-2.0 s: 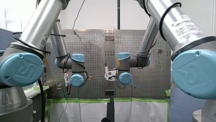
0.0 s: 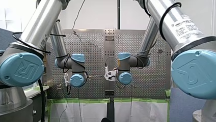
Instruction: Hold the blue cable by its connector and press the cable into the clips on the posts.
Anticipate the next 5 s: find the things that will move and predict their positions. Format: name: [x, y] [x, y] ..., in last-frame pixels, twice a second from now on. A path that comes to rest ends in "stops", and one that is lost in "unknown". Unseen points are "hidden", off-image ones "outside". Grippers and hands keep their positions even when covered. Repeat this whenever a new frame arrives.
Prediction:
blue cable: [79, 100] [79, 100] [79, 100] [78, 99] [78, 99] [78, 98] [76, 94] [75, 88] [77, 84] [76, 81] [76, 80]
robot's left gripper: [85, 74] [85, 74] [85, 74] [87, 73] [86, 75] [86, 72] [82, 66] [82, 56] [81, 43] [79, 40] [77, 39]
robot's right gripper: [115, 72] [115, 72] [115, 72] [113, 75] [107, 82] [108, 80] [103, 69] [100, 53] [98, 42] [99, 40] [97, 38]

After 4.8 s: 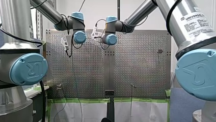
blue cable: [76, 81] [76, 80] [75, 78] [70, 78] [69, 79] [69, 79] [72, 79] [75, 79] stops
robot's left gripper: [78, 40] [75, 38] [71, 34] [67, 33] [67, 33] [67, 33] [68, 34] [69, 34] [68, 35] stops
robot's right gripper: [98, 39] [96, 36] [96, 35] [96, 34] [96, 32] [98, 33] [100, 33] [102, 33] [104, 32] [105, 35] [106, 34]

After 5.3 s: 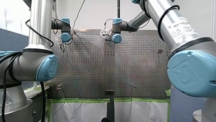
blue cable: [76, 80] [76, 80] [75, 80] [76, 80] [78, 80] [79, 79] stops
robot's left gripper: [70, 36] [67, 37] [65, 36] [68, 37] [70, 39] [70, 39] [71, 36] [73, 32] [74, 32] [73, 30] [73, 30]

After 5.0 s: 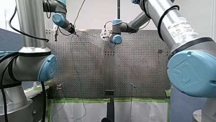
robot's left gripper: [73, 30] [73, 31] [73, 31] [73, 32] [72, 32] [76, 31] [84, 30] [84, 34] [84, 33] stops

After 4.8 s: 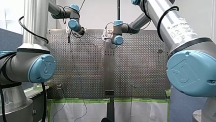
blue cable: [80, 78] [80, 78] [79, 77] [77, 76] [75, 73] [71, 67] [65, 59] [68, 57] [72, 56] [75, 59] [78, 62]
robot's left gripper: [83, 32] [82, 32] [83, 32] [84, 36] [86, 44] [91, 53] [94, 60] [94, 67] [97, 73] [104, 78] [109, 80]
robot's right gripper: [108, 39] [108, 39] [108, 40] [108, 43] [109, 50] [112, 55] [114, 61] [118, 67] [122, 83] [131, 92] [136, 91]

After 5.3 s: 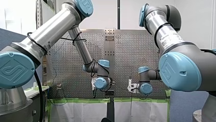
blue cable: [79, 63] [82, 64] [86, 66] [87, 69] [88, 71] stops
robot's left gripper: [110, 81] [114, 87] [122, 94] [124, 98] [126, 97] [129, 94] [128, 94] [129, 86] [130, 81] [129, 84] [123, 88]
robot's right gripper: [138, 89] [143, 87] [148, 83] [151, 87] [151, 86] [151, 85] [153, 84] [153, 86] [152, 85] [152, 84] [153, 82]

